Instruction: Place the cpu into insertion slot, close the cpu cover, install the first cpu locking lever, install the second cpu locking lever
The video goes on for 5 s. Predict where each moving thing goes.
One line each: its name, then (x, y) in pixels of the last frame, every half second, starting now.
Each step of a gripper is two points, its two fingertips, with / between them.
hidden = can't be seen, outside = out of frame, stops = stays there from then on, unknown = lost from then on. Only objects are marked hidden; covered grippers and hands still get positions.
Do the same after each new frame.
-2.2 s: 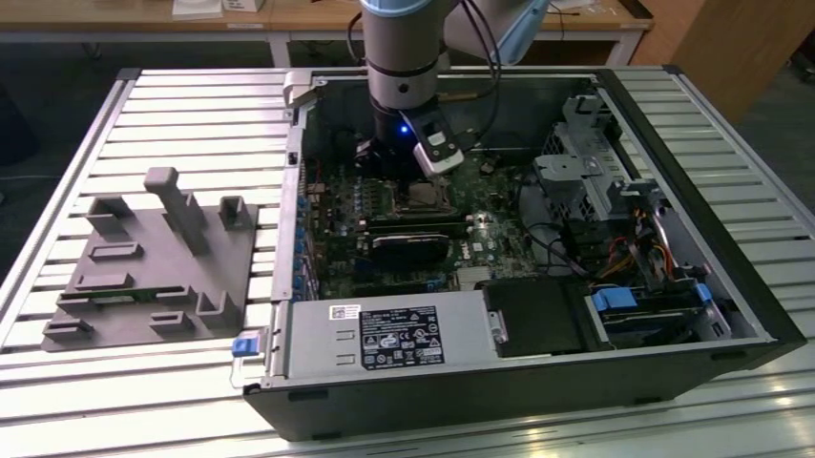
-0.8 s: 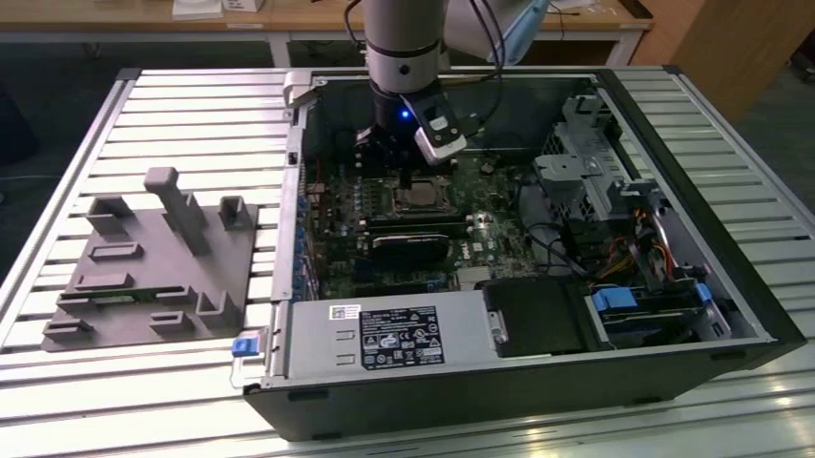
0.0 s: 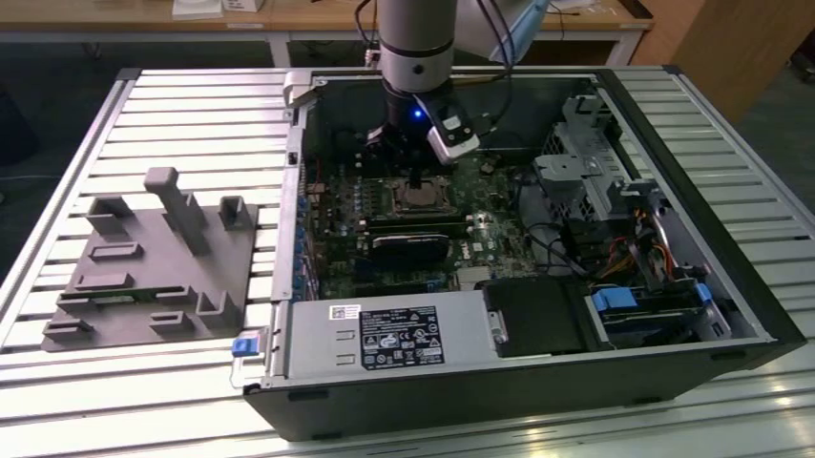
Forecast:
gripper: (416, 190)/(415, 190) (423, 189)/(422, 189) (423, 188)/(423, 188) (423, 186)/(423, 186) (423, 186)/(423, 186) (423, 186)/(423, 186) (420, 187)/(419, 187) (409, 187)/(409, 187) (399, 188)/(398, 188) (390, 188)/(390, 188) (384, 188)/(384, 188)

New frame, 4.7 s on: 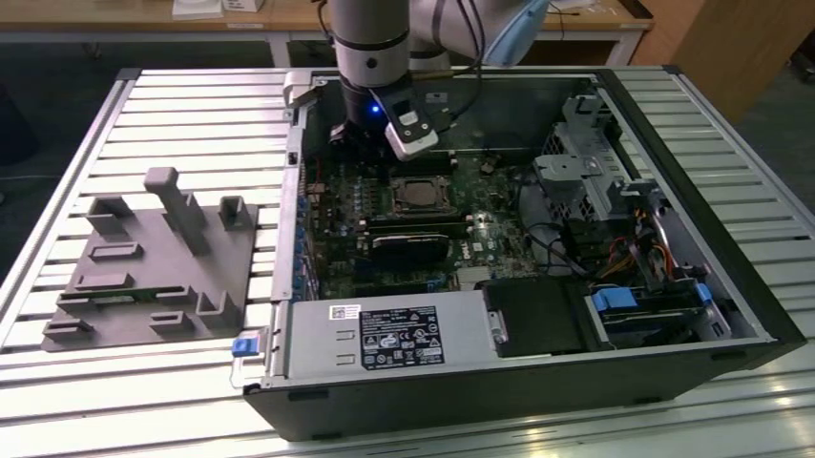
gripper: (387, 189)/(387, 189) (384, 187)/(384, 187) (385, 183)/(384, 183) (384, 182)/(383, 182) (381, 177)/(380, 177) (378, 171)/(378, 171) (376, 166)/(376, 166) (376, 164)/(376, 164) (378, 163)/(377, 163) (384, 162)/(384, 163) (395, 162)/(394, 162)

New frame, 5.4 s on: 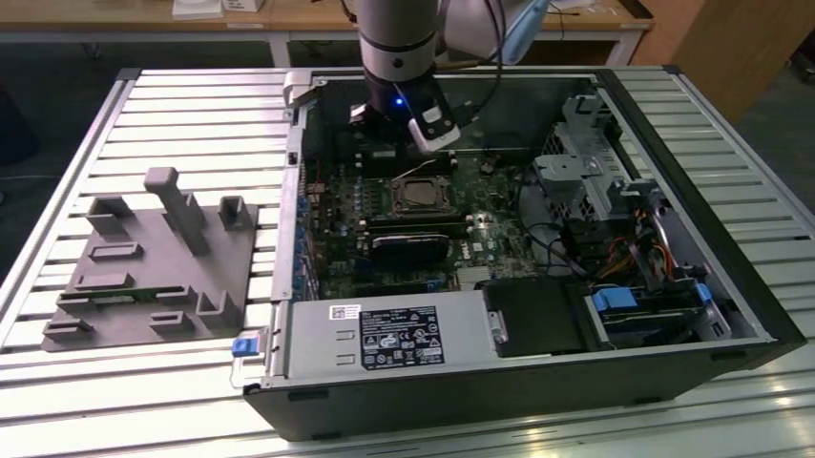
gripper: (402, 161)/(402, 161) (406, 161)/(406, 161) (406, 161)/(406, 161) (408, 164)/(408, 164) (413, 167)/(413, 167) (417, 169)/(416, 169) stops

